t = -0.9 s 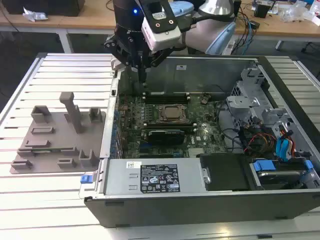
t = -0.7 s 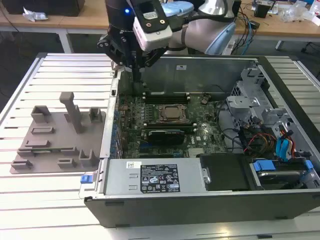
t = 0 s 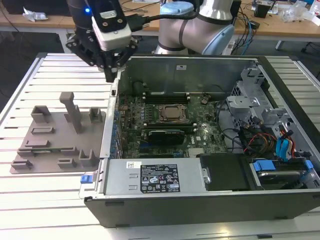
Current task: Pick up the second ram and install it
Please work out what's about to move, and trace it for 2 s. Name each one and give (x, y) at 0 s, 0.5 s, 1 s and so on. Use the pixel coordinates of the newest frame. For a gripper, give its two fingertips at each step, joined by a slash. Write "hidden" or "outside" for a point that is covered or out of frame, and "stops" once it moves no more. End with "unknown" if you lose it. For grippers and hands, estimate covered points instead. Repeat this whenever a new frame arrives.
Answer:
black robot gripper: (109, 82)/(112, 82) (81, 82)/(84, 82) (59, 83)/(63, 82) (45, 84)/(49, 83) (37, 84)/(41, 83)

